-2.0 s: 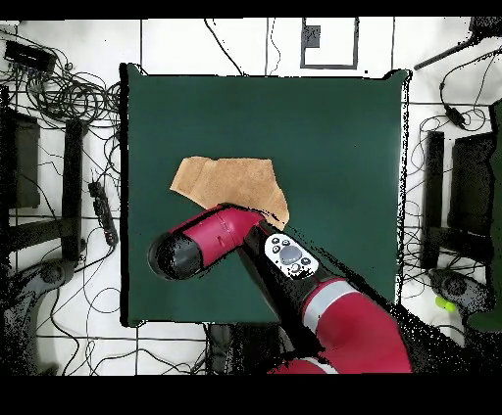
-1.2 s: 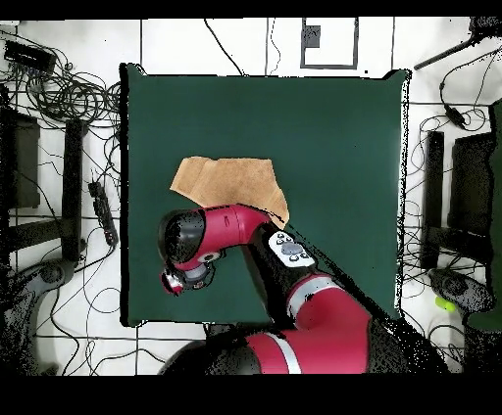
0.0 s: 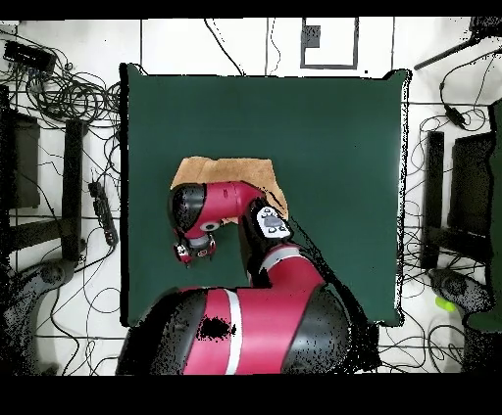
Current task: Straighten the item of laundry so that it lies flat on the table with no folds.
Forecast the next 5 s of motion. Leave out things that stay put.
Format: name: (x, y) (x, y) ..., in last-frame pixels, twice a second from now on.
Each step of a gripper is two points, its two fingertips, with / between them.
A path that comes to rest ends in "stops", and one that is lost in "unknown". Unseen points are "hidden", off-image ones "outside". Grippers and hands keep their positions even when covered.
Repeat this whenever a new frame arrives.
gripper: (190, 266)/(204, 261) (189, 255)/(203, 251) (188, 252)/(202, 247) (186, 239)/(201, 234) (179, 222)/(194, 218) (177, 230)/(193, 226) (181, 225)/(197, 223) (190, 216)/(205, 213) (179, 224)/(196, 223) (170, 232)/(190, 232) (180, 221)/(199, 221)

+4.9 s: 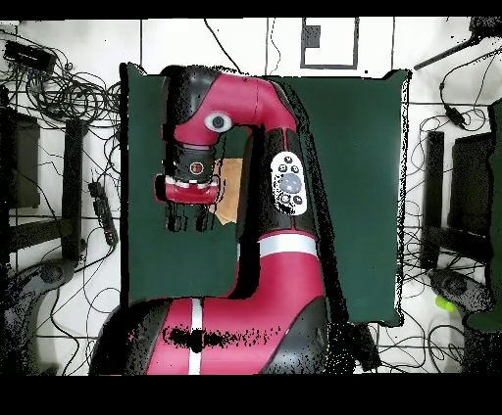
gripper: (177, 230)/(198, 230) (183, 178)/(201, 178) (187, 132)/(204, 132) (187, 129)/(205, 129) (187, 124)/(205, 124) (190, 119)/(206, 119) (190, 137)/(207, 136) (190, 154)/(206, 153) (175, 161)/(191, 159) (154, 167)/(170, 164) (157, 165)/(172, 162)

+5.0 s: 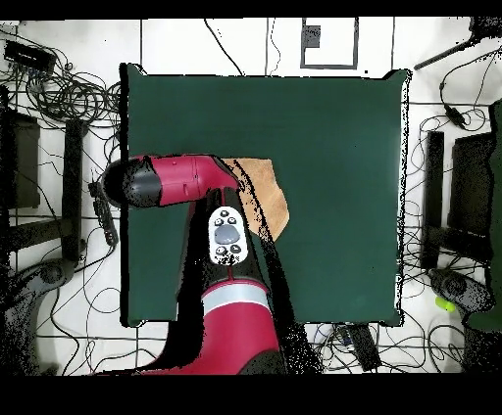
gripper: (156, 165)/(172, 162) (160, 164)/(176, 161) (160, 162)/(176, 159) (163, 155)/(180, 153) (194, 139)/(210, 138) (208, 137)/(224, 136) (190, 158)/(205, 156) (191, 162)/(207, 160) (181, 157)/(198, 155) (166, 154)/(183, 151) (163, 154)/(180, 151)

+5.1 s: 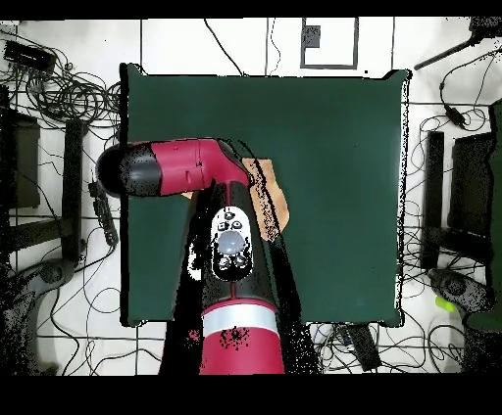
gripper: (164, 154)/(181, 151) (172, 159)/(189, 155) (180, 166)/(196, 163) (179, 174)/(195, 171) (168, 177)/(183, 174) (162, 188)/(177, 184) (169, 195)/(183, 191) (169, 193)/(183, 190) (170, 189)/(184, 187) (170, 183)/(185, 181) (172, 173)/(186, 171)

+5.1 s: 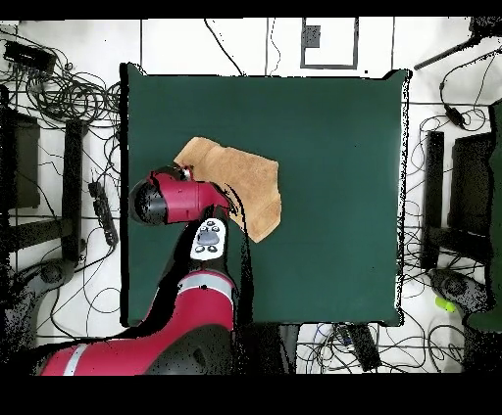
tan towel: (233, 184) (233, 182) (234, 180) (237, 175) (237, 175) (237, 175) (237, 176) (242, 180) (252, 194) stops
gripper: (173, 170)/(186, 168) (186, 161)/(186, 161) (186, 157)/(186, 157) (192, 146)/(192, 146) (193, 145)/(193, 145) (194, 145)/(194, 145) (197, 145)/(197, 145) (206, 153)/(206, 153) (214, 175)/(214, 175) (213, 185)/(213, 185) (215, 184)/(215, 184)

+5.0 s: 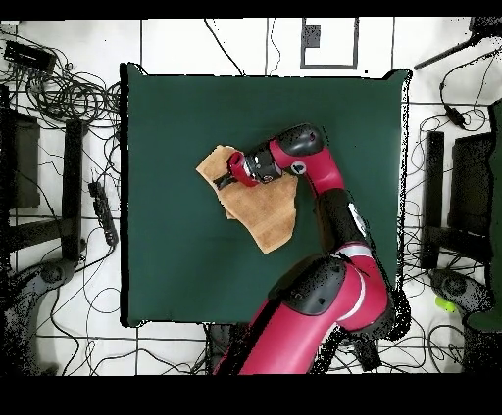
gripper: (215, 184)/(215, 184) (218, 182)/(218, 182) (213, 176)/(213, 176) (190, 146)/(190, 146) (160, 132)/(160, 132) (172, 133)/(172, 133) (194, 132)/(194, 132) (197, 147)/(197, 147) (197, 161)/(197, 161) (200, 164)/(205, 162) (196, 165)/(210, 161)

